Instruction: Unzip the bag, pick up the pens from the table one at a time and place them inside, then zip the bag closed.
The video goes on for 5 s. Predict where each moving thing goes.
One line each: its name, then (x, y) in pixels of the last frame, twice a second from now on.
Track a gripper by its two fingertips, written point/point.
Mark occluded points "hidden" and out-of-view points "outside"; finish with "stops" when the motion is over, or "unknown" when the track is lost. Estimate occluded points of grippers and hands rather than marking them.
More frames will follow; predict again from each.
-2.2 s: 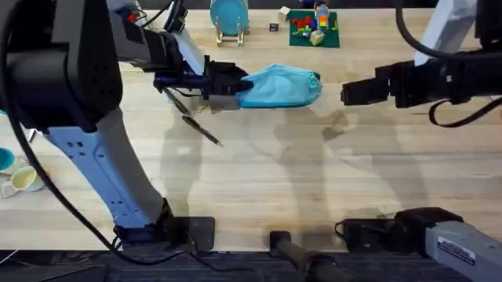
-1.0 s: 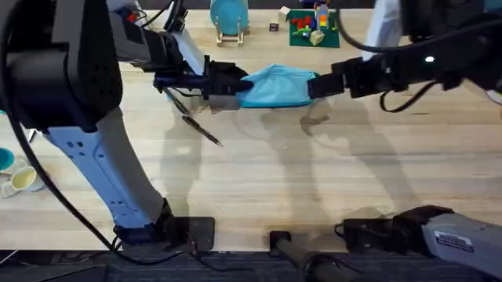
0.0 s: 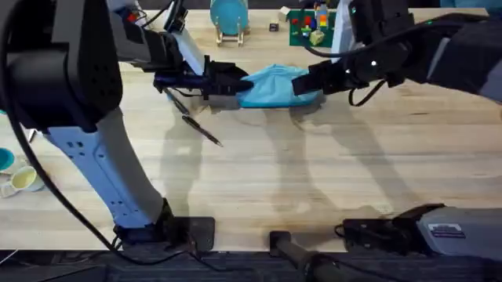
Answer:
robot's right gripper: (300, 88)/(327, 82) (303, 82)/(320, 78) (309, 80)/(315, 79) (312, 80)/(313, 79) (313, 81)/(313, 81) (318, 88)/(318, 88) (320, 81)/(320, 81) (324, 86)/(324, 86) (327, 85)/(327, 85) (311, 69)/(311, 69) (289, 79)/(289, 79)

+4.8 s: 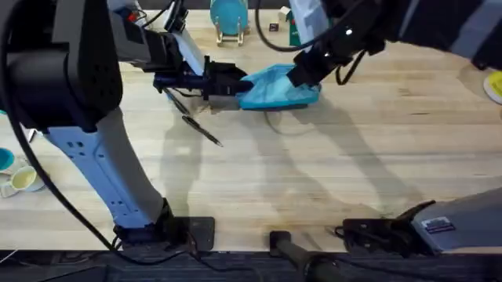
robot's right gripper: (294, 78)/(294, 78) (288, 79)/(288, 79) (284, 68)/(284, 68) (284, 68)/(284, 68) (296, 74)/(296, 74) (312, 76)/(334, 60) (320, 81)/(354, 59) (324, 80)/(358, 55) (338, 73)/(375, 46) (349, 88)/(372, 61) (340, 98)/(355, 72)

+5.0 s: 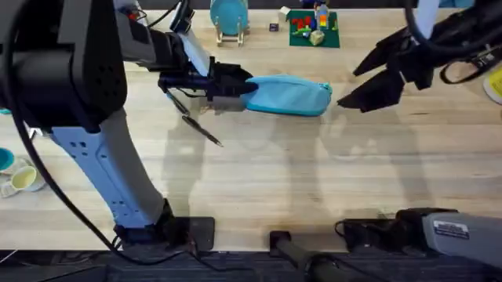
robot's right gripper: (340, 98)/(355, 72) (332, 101)/(344, 79) (326, 94)/(337, 71) (326, 94)/(335, 76) (326, 93)/(334, 77) (325, 91)/(332, 77) (327, 87)/(327, 86) (329, 84)/(329, 84) (334, 68)/(334, 68) (334, 68)/(334, 68) (322, 69)/(322, 69)

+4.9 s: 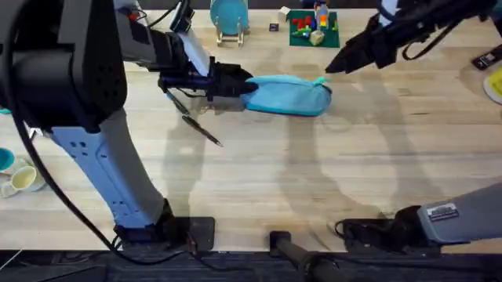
robot's right gripper: (327, 68)/(327, 68) (303, 70)/(303, 70) (302, 85)/(312, 62) (313, 87)/(324, 60) (319, 90)/(322, 57) (321, 94)/(324, 61) (323, 92)/(326, 60) (320, 94)/(322, 63) (321, 87)/(325, 59) (318, 89)/(322, 63) (318, 93)/(321, 69)

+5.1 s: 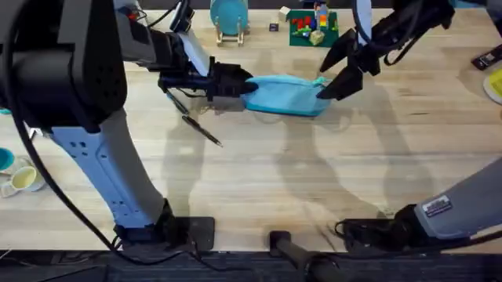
robot's right gripper: (317, 93)/(321, 70) (319, 82)/(319, 79) (319, 80)/(319, 80) (323, 70)/(323, 70) (314, 73)/(314, 73) (300, 74)/(300, 74) (299, 84)/(301, 65) (305, 84)/(309, 55) (332, 76)/(341, 42) (344, 73)/(351, 35) (339, 78)/(339, 42)

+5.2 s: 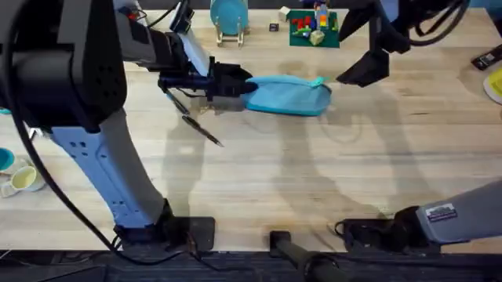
robot's right gripper: (337, 76)/(338, 40) (328, 81)/(328, 47) (322, 85)/(320, 53) (318, 88)/(315, 57) (318, 90)/(315, 60) (317, 91)/(314, 61) (315, 94)/(312, 67) (314, 94)/(311, 71) (313, 82)/(313, 82) stops

